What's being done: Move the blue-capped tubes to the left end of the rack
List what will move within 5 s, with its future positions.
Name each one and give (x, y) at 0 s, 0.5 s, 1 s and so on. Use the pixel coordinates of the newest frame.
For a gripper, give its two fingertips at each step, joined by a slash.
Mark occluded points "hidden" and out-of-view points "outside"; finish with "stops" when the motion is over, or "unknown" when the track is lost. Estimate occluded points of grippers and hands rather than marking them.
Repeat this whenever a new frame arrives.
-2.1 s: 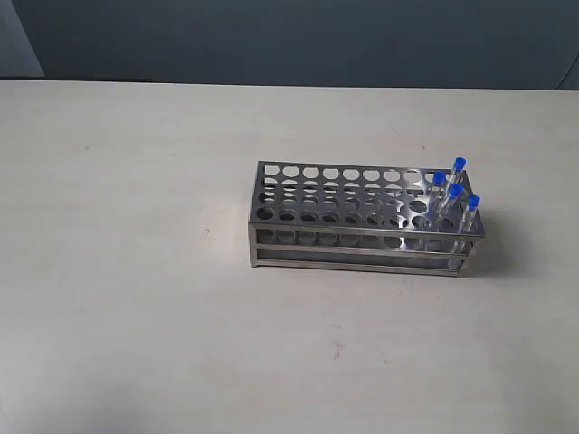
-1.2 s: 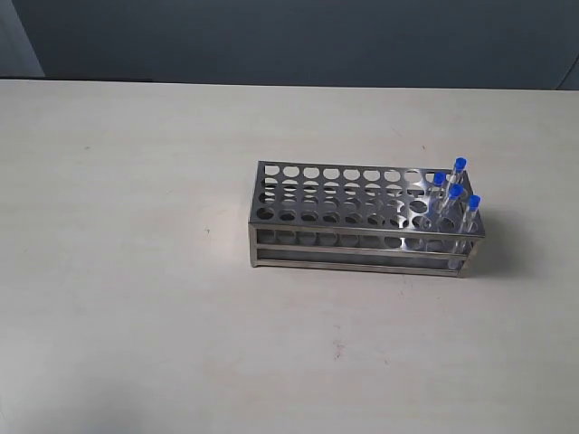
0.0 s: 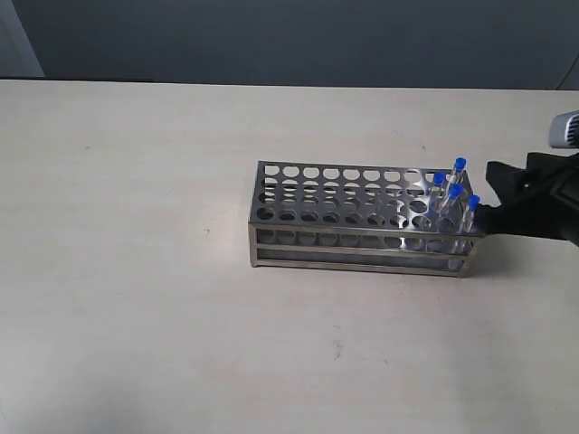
metal test tube rack: (365, 219) (365, 219) (367, 216) (376, 206) (378, 205) (378, 205) (378, 205) (378, 205) (378, 206) (379, 207) (370, 207)
blue-capped clear tube: (444, 215) (444, 215) (445, 214) (454, 204) (470, 171) (398, 86) (328, 104) (312, 114) (305, 128) (305, 139) (286, 146)
blue-capped clear tube: (432, 205) (432, 205) (434, 203) (444, 196) (446, 198) (445, 197) (445, 197) (445, 197) (446, 198) (447, 199) (435, 196)
blue-capped clear tube: (450, 189) (450, 189) (453, 188) (465, 185) (472, 186) (472, 186) (472, 186) (472, 186) (472, 187) (473, 188) (459, 185)
robot's right gripper: (491, 168)/(534, 157) (453, 193)/(496, 179) (441, 197)/(481, 184) (452, 191)/(465, 186) (474, 150)/(488, 146) (396, 67)/(408, 62) (323, 86)/(331, 79) (308, 94)/(315, 88) (305, 116)/(312, 109) (305, 125)/(311, 117) (281, 131)/(287, 123)

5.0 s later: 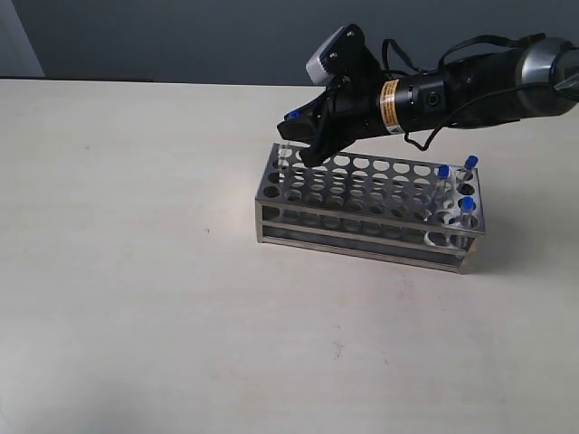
blue-capped clear tube: (286, 146) (285, 158) (286, 165) stops
robot's right gripper: (281, 131)/(287, 123) (283, 145)/(292, 132) (278, 135)/(300, 102) (293, 75)/(323, 41) (351, 161)/(379, 139) (421, 190)/(458, 171) (424, 198)/(460, 185) (438, 198)/(475, 183) (452, 189)/(490, 176) (453, 188)/(490, 174) (452, 186)/(489, 169)

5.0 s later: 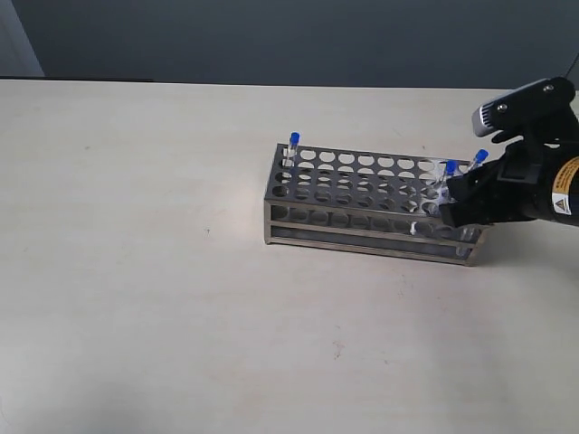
blue-capped clear tube: (470, 225) (470, 225) (470, 225) (439, 155) (381, 105) (309, 126) (298, 137) (295, 150) (289, 165) (287, 174) (287, 176)
robot's right gripper: (452, 186)/(489, 169) (457, 181)/(494, 169) (450, 196)/(481, 187) (492, 141)/(505, 139) (361, 79)/(370, 73) (280, 109)/(287, 102) (286, 118)/(293, 111) (283, 126)/(289, 120) (267, 136)/(275, 127) (351, 95)/(362, 86) (402, 145)/(445, 120)

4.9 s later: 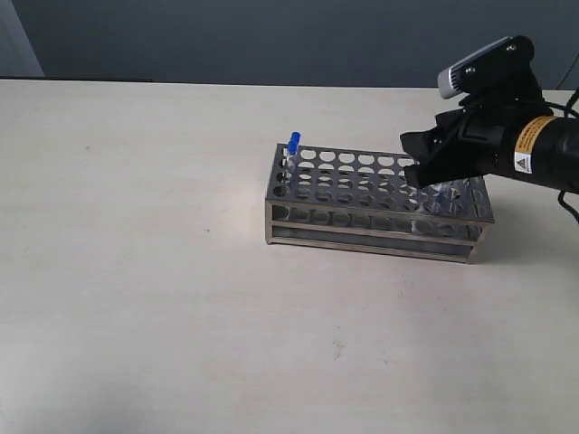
blue-capped clear tube: (442, 192) (442, 192) (442, 192) (442, 192) (442, 180) (414, 141) (327, 128) (295, 148) (291, 148) (288, 162) (285, 173)
robot's right gripper: (403, 140)/(438, 119) (402, 161)/(446, 137) (407, 167)/(450, 147) (411, 173)/(454, 154) (429, 164)/(439, 160) (446, 103)/(458, 99) (310, 100)/(319, 94) (278, 124)/(284, 117) (275, 125)/(282, 118) (272, 134)/(279, 127) (270, 142)/(276, 135)

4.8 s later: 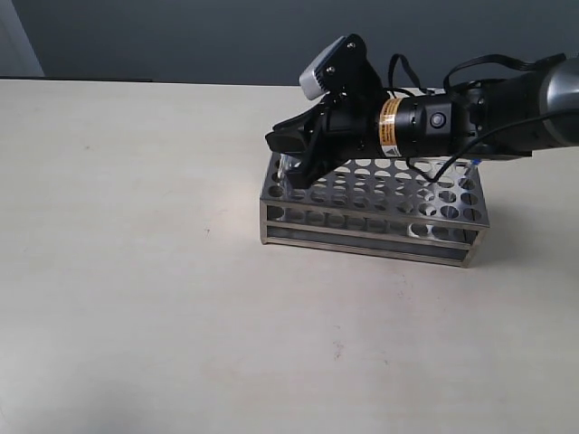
blue-capped clear tube: (286, 168) (283, 180) (282, 186) (283, 185) (283, 185) (283, 185) (287, 184) stops
blue-capped clear tube: (462, 180) (462, 180) (462, 180) (462, 180) (462, 180) (462, 180) (465, 180) (471, 171) (473, 123) (403, 119) (335, 148)
robot's right gripper: (270, 141)/(276, 134) (270, 144)/(277, 136) (268, 149)/(278, 136) (391, 92)/(407, 81) (441, 124)/(472, 110) (439, 146)/(502, 133) (457, 155)/(485, 151) (469, 147)/(480, 145) (480, 92)/(492, 89) (389, 83)/(400, 78) (314, 122)/(322, 116)

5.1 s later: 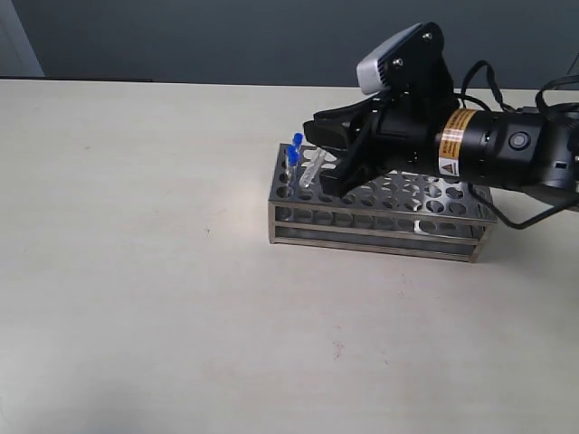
blue-capped clear tube: (322, 155) (303, 159) (293, 165) (291, 175) (287, 185) (283, 191) (283, 192) (284, 196) (285, 200) (285, 204) (286, 206)
robot's right gripper: (307, 129)/(315, 122) (286, 141)/(293, 133) (276, 145)/(282, 137) (278, 155)/(284, 146) (275, 160)/(281, 152) (267, 169)/(272, 160) (266, 169)/(271, 160) (269, 171)/(278, 158) (265, 170)/(276, 152) (338, 25)/(342, 20) outside

